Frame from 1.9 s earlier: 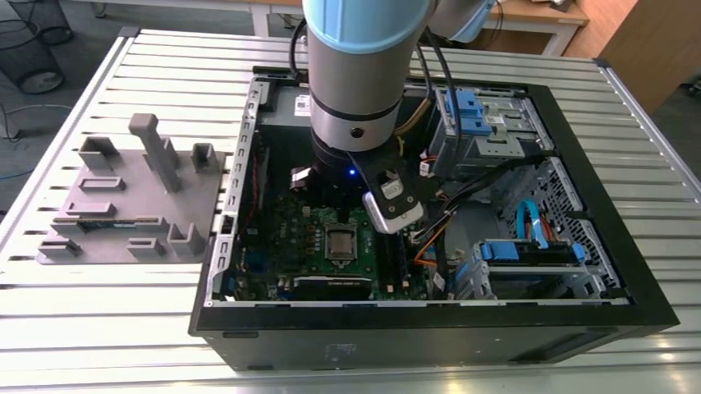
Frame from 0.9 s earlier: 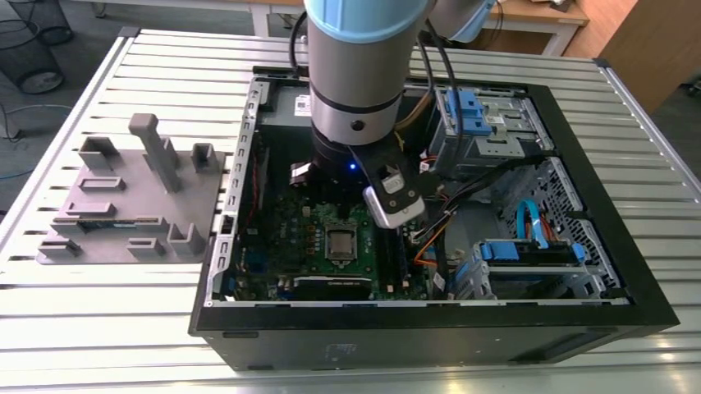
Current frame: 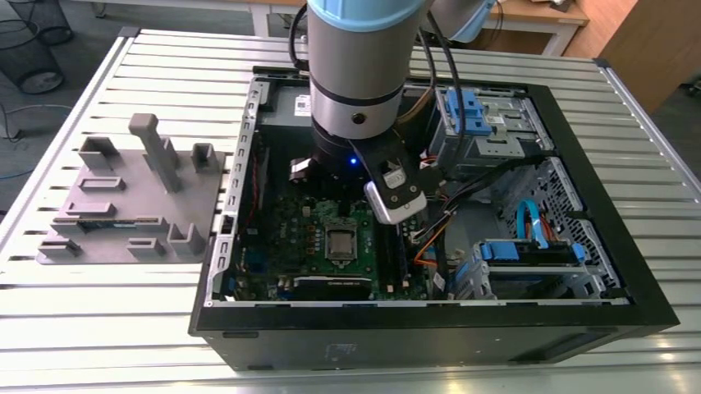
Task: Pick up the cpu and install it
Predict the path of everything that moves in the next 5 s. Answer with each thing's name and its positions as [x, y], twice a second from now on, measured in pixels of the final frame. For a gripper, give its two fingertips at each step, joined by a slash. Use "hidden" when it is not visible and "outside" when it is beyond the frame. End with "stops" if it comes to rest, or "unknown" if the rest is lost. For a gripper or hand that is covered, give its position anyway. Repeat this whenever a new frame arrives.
gripper: [347, 212]/[347, 212] [350, 212]/[350, 212] [358, 212]/[357, 212] [367, 212]/[366, 212] [371, 211]/[371, 211] [371, 210]/[371, 210] [370, 210]/[370, 210] [370, 210]/[369, 210] [370, 210]/[369, 210] [370, 208]/[369, 208] [369, 203]/[369, 203]

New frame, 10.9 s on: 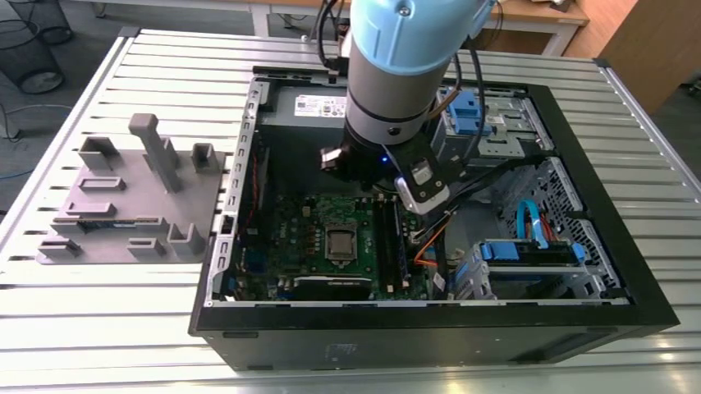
gripper: [369, 187]/[368, 187] [369, 195]/[369, 195] [370, 206]/[370, 206] [371, 216]/[371, 216] [371, 221]/[371, 221] stops

